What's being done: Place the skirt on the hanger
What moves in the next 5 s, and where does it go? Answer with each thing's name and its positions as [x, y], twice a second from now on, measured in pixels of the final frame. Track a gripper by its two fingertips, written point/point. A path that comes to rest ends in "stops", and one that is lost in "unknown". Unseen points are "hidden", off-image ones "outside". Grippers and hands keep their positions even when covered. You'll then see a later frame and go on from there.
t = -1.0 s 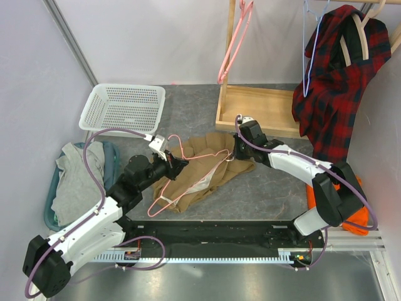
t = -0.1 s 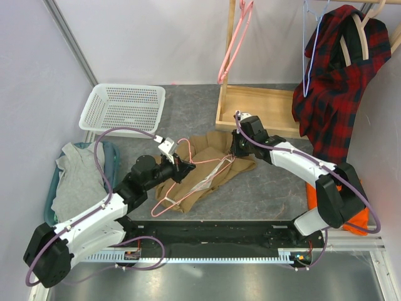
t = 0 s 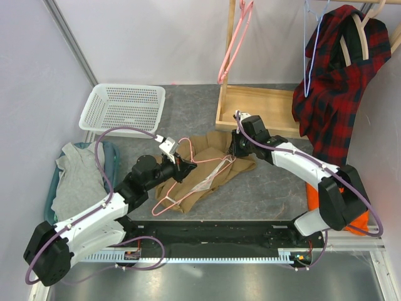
brown skirt with white lining: [203, 169] [203, 169] [202, 169] [202, 170] [204, 174] [205, 179] [215, 166] [233, 149] [241, 162] [252, 129] [261, 105]
pink wire hanger: [191, 176] [190, 170] [189, 163] [189, 161] [194, 167] [196, 158] [216, 126] [232, 105] [254, 119] [275, 72] [278, 40]
robot's left gripper: [196, 164]/[196, 164] [197, 159]/[197, 159] [195, 154]/[195, 154] [201, 143]/[201, 143] [198, 162]/[198, 162] [180, 139]/[193, 158] [130, 120]/[153, 125] [137, 120]/[161, 125] [148, 125]/[171, 130] [154, 131]/[176, 136] [154, 133]/[176, 138]
robot's right gripper: [229, 152]/[229, 152] [225, 152]/[225, 152] [227, 144]/[235, 143] [222, 139]/[229, 125] [220, 165]/[219, 151] [222, 162]/[222, 162] [249, 108]/[249, 108] [250, 113]/[250, 113] [259, 139]/[259, 139] [278, 80]/[278, 80] [280, 43]/[280, 43]

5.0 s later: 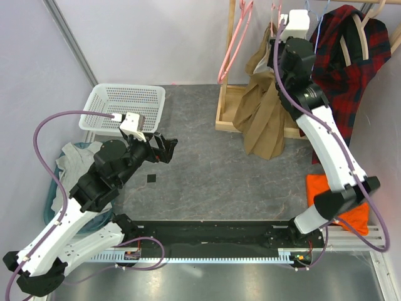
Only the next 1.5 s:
pink wire hanger: [278, 39] [270, 43] stops
robot's left gripper: [155, 133]/[176, 139] [156, 135]/[178, 139] [150, 143]/[172, 143] [150, 156]/[171, 154]
robot's right gripper: [279, 43]/[279, 43] [272, 52]/[277, 52] [273, 60]/[300, 60] [257, 159]/[276, 160]

